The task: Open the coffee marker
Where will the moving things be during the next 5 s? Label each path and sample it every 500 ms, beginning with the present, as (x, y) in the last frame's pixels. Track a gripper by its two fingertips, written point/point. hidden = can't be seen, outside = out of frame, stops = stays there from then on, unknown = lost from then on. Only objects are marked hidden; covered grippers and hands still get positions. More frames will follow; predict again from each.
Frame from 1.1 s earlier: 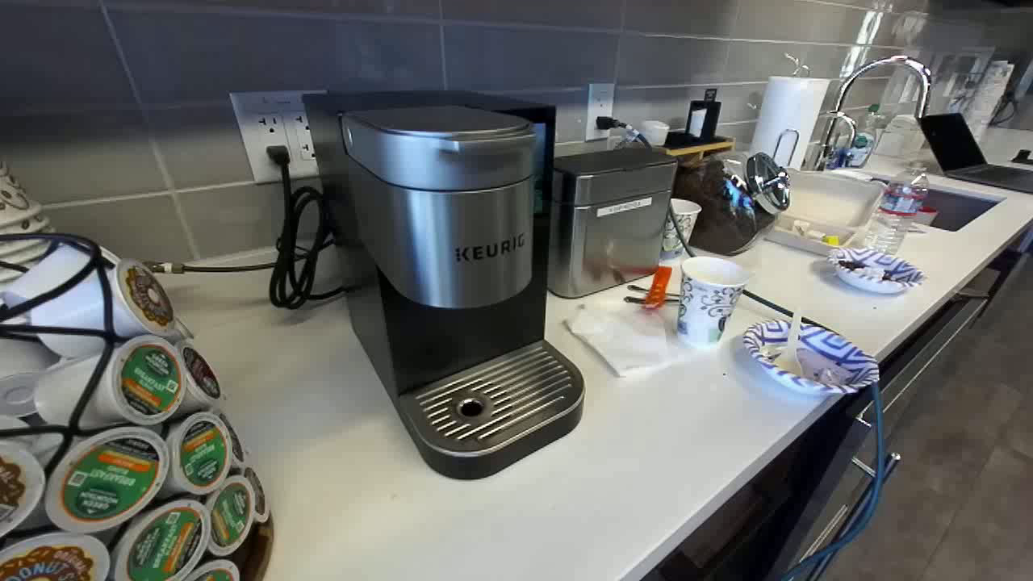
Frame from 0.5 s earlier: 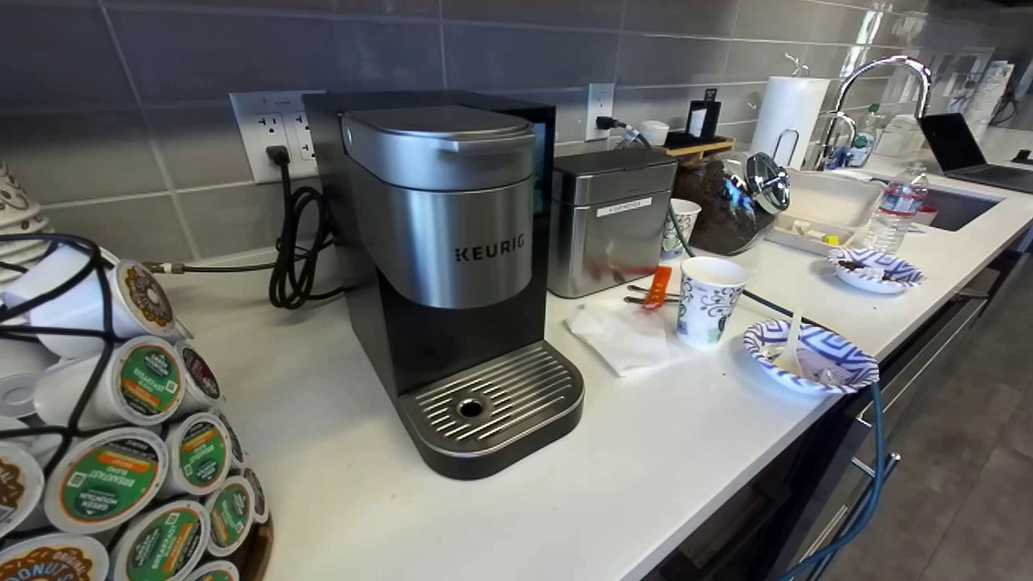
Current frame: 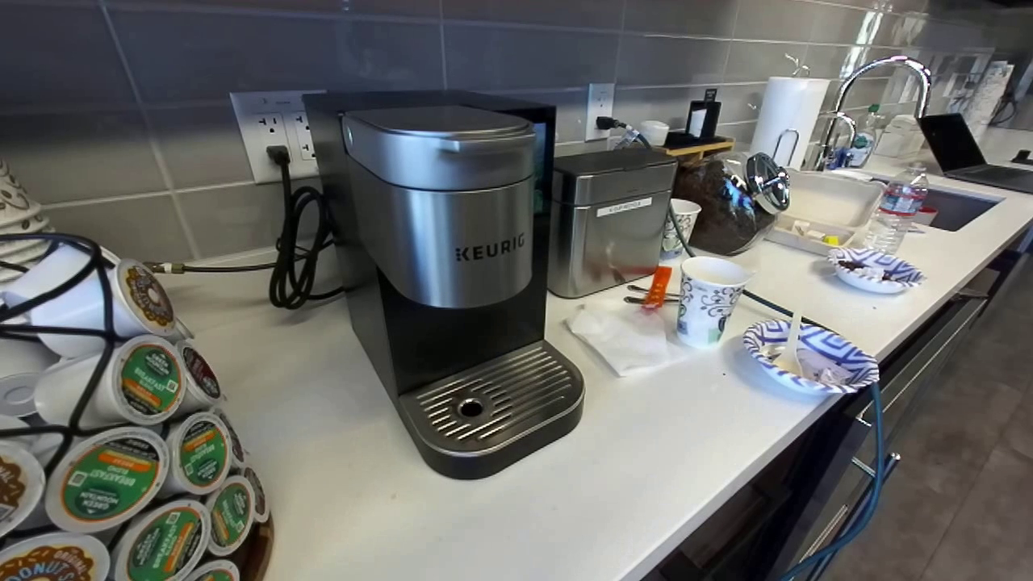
silver and black coffee maker lid: (439, 144) (439, 144) (439, 144) (439, 144) (439, 144) (439, 144) (439, 143) (437, 127) (431, 81) (420, 71) (414, 66)
black robot gripper: outside outside outside (631, 56)/(700, 145) (576, 55)/(652, 163) (521, 53)/(594, 175) (475, 39)/(535, 166) (455, 19)/(512, 149) outside (403, 0)/(424, 32) (533, 0)/(568, 26)

